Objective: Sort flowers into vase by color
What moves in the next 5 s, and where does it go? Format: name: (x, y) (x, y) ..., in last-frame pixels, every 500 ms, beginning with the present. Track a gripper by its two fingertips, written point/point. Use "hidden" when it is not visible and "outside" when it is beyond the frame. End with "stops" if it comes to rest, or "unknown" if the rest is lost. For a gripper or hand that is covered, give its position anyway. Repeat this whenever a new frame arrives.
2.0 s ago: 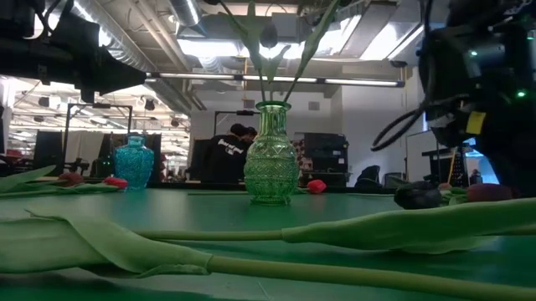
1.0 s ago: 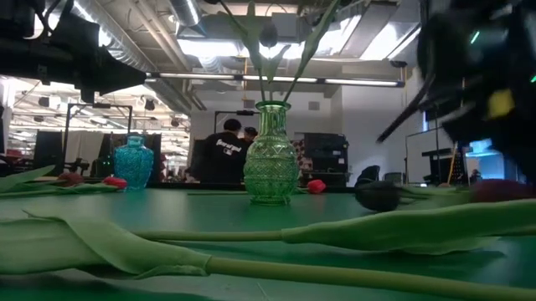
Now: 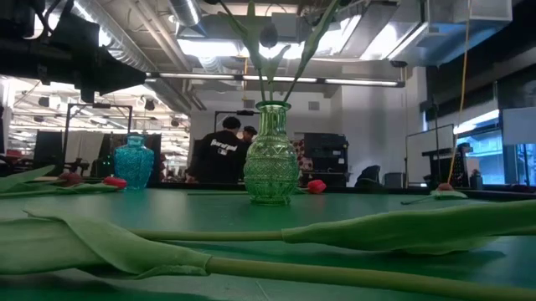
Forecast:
black tulip: hidden hidden hidden hidden (287, 30) (282, 43) (277, 54) (273, 60) (272, 66) (270, 71) (270, 71)
robot's right gripper: outside outside outside outside outside outside (282, 23)/(282, 23) (278, 48)/(279, 49) (264, 46)/(278, 57) (309, 57)/(321, 70) (481, 92)/(488, 102)

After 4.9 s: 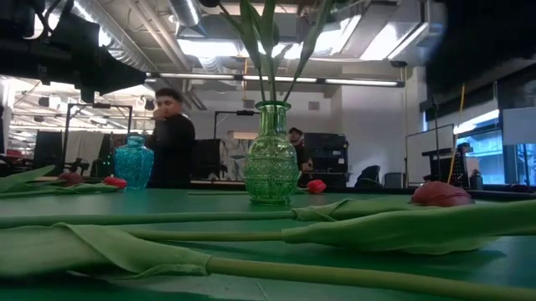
bright red tulip: hidden hidden hidden hidden hidden (490, 104) (453, 117) (389, 142) (331, 158) (301, 172) (276, 189)
robot's right gripper: (431, 82)/(442, 92) outside outside outside outside outside (442, 120)/(443, 120) (378, 134)/(378, 134) (326, 150)/(326, 150) (298, 165)/(298, 165) (285, 154)/(281, 148)

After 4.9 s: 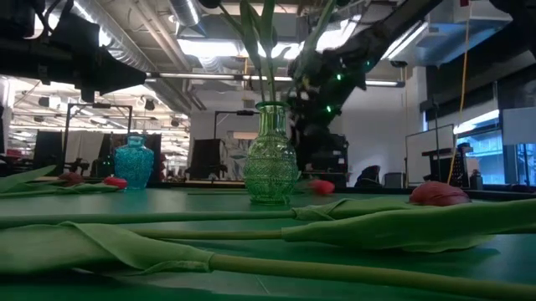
bright red tulip: (266, 190) (266, 190) (266, 190) (266, 190) (266, 190) (266, 190) (252, 189) (229, 188) (205, 188) (196, 187) (196, 187)
robot's left gripper: (144, 80)/(146, 77) (144, 64)/(145, 59) (155, 66)/(156, 59) (180, 103)/(184, 95) (214, 134)/(223, 125) (240, 160)/(249, 155) (240, 187)/(251, 186) (228, 199)/(229, 199) (153, 189)/(154, 190) (179, 170)/(187, 168) (199, 180)/(207, 178)
robot's right gripper: (288, 163)/(285, 158) (320, 117)/(318, 112) (353, 69)/(352, 71) (353, 23)/(350, 27) (367, 0)/(363, 5) (401, 26)/(399, 31) (396, 38)/(394, 42) (392, 31)/(389, 36) (391, 32)/(388, 37) (395, 29)/(392, 35) (401, 30)/(397, 36)

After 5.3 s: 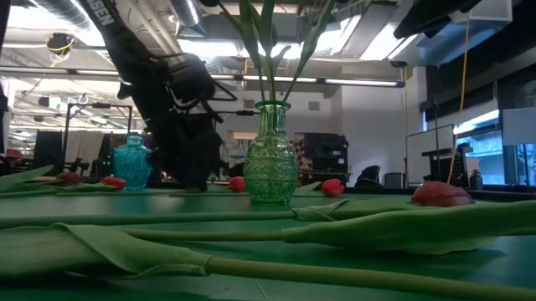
bright red tulip: (196, 187) (196, 187) hidden hidden (150, 80) (151, 98) (154, 107) stops
robot's left gripper: (196, 190)/(204, 189) (198, 191)/(199, 191) (185, 68)/(185, 68) (160, 46)/(160, 46) (156, 67)/(156, 67) (155, 86)/(158, 87) (150, 92)/(158, 93) (150, 85)/(158, 85) (171, 75)/(175, 69) (214, 120)/(217, 116) (237, 147)/(243, 142)
robot's right gripper: (401, 29)/(397, 35) (401, 28)/(397, 35) (406, 1)/(401, 10) (398, 7)/(394, 14) (394, 5)/(390, 12) (388, 9)/(385, 15) (384, 8)/(382, 13) (384, 8)/(382, 13) (384, 8)/(382, 13) (386, 6)/(383, 12) (391, 9)/(388, 15)

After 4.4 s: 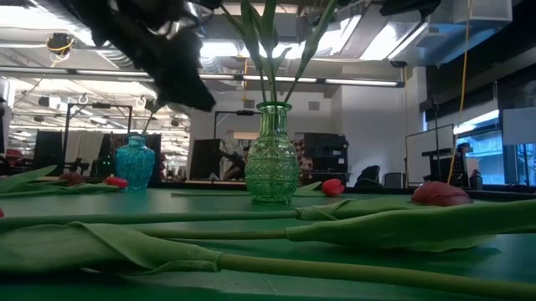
bright red tulip: (276, 191) (276, 191) (276, 191) (276, 191) (276, 191) (276, 191) (276, 191) (269, 191) (217, 190) (183, 188) (183, 188)
robot's left gripper: (210, 109)/(213, 105) (234, 141)/(239, 136) (244, 167)/(249, 164) (247, 163)/(252, 159) (246, 165)/(250, 161) (236, 169)/(242, 167) (230, 191)/(236, 192) (209, 200)/(213, 201) (167, 190)/(168, 190) (131, 185)/(136, 186) (157, 164)/(168, 163)
robot's right gripper: (385, 7)/(383, 13) (390, 7)/(387, 14) (391, 8)/(387, 14) (392, 7)/(388, 13) (392, 6)/(388, 13) (391, 7)/(388, 13) (391, 6)/(388, 12) (395, 4)/(391, 11) (393, 2)/(391, 11) (384, 20)/(381, 27) (388, 22)/(384, 28)

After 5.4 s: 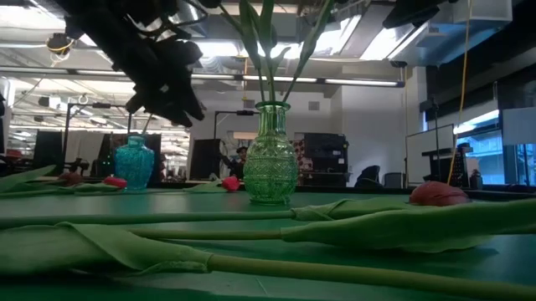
bright red tulip: (183, 188) (183, 188) (183, 188) (183, 188) (187, 167) (190, 140) (184, 90) (178, 40) (156, 35) (132, 50) (127, 59)
robot's left gripper: (191, 124)/(202, 117) (202, 140)/(212, 136) (198, 176)/(210, 175) (199, 182)/(211, 181) (196, 195)/(204, 195) (213, 130)/(213, 130) (205, 25)/(205, 25) (197, 17)/(197, 17) outside (139, 29)/(139, 29) (131, 36)/(132, 36)
robot's right gripper: (391, 20)/(386, 26) (399, 15)/(394, 21) (402, 21)/(397, 27) (400, 23)/(396, 29) (399, 23)/(395, 29) (399, 23)/(395, 29) (397, 24)/(394, 29) (397, 23)/(394, 29) (397, 23)/(394, 29) (395, 22)/(392, 28) (379, 13)/(378, 18)

